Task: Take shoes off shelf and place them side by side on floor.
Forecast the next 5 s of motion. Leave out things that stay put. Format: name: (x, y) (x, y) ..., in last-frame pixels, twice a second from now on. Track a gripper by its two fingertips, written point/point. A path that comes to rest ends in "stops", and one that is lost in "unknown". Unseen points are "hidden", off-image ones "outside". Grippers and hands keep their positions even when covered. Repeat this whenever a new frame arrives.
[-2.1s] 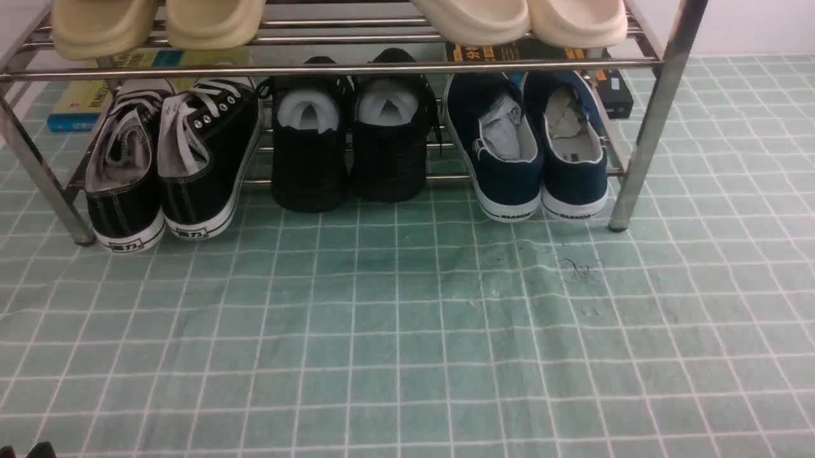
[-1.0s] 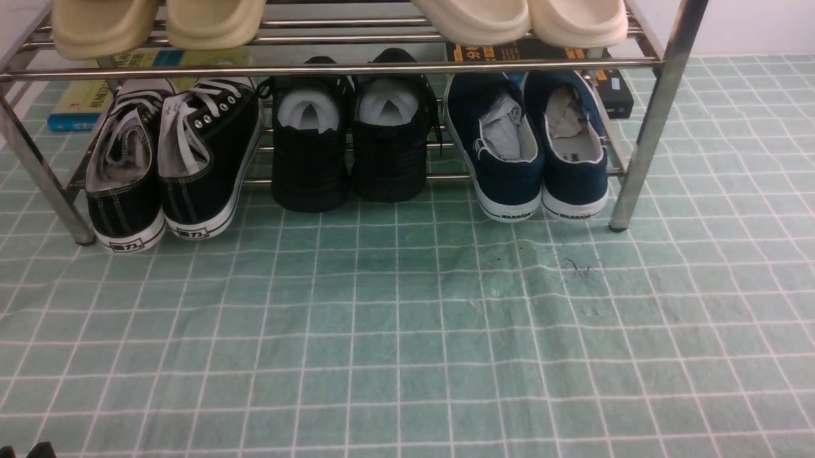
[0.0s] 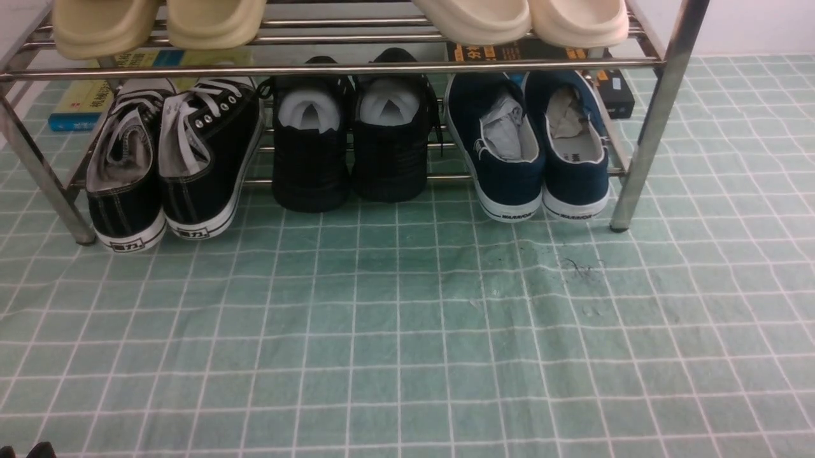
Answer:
navy slip-on shoe: (494, 142) (494, 142) (494, 142) (494, 142) (494, 142) (509, 138) (530, 141) (550, 152) (543, 222) (528, 296) (515, 322)
navy slip-on shoe: (567, 141) (567, 141) (567, 141) (567, 141) (567, 141) (575, 149) (583, 157) (588, 162) stops
robot's right gripper: outside (809, 388)/(812, 388) (615, 198)/(626, 198) (484, 144)/(521, 128) (468, 174)/(498, 157) (493, 168)/(498, 166) (532, 159)/(537, 157) (520, 143)/(526, 142) (517, 342)/(522, 338) (501, 330)/(507, 327) (484, 361)/(490, 358)

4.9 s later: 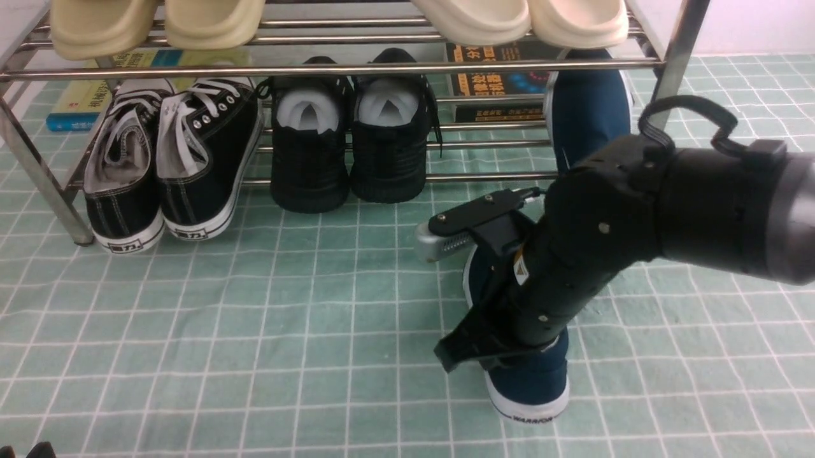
navy slip-on shoe: (588, 163) (588, 163) (588, 163) (588, 163) (590, 168) (641, 210) (641, 277) (628, 306) (610, 318) stops
robot's right gripper: (485, 358)/(491, 355) (483, 383)/(510, 368) (517, 255)/(564, 233) (549, 215)/(591, 210) (569, 226)/(572, 225) (638, 248)/(642, 247) (657, 349)/(660, 348) (621, 348)/(625, 347) (592, 360)/(598, 359) (563, 315)/(592, 308) (676, 144)/(678, 143)

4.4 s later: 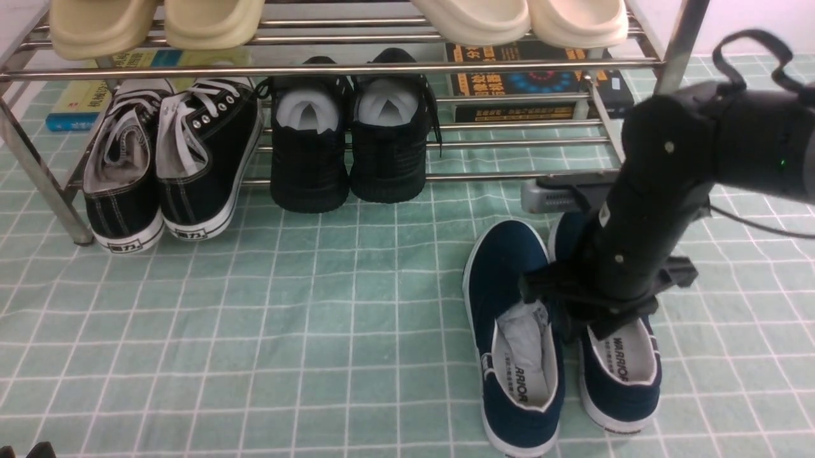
robot's right gripper: (563, 337)/(593, 333) (634, 178)/(641, 174) outside outside outside outside outside outside stops

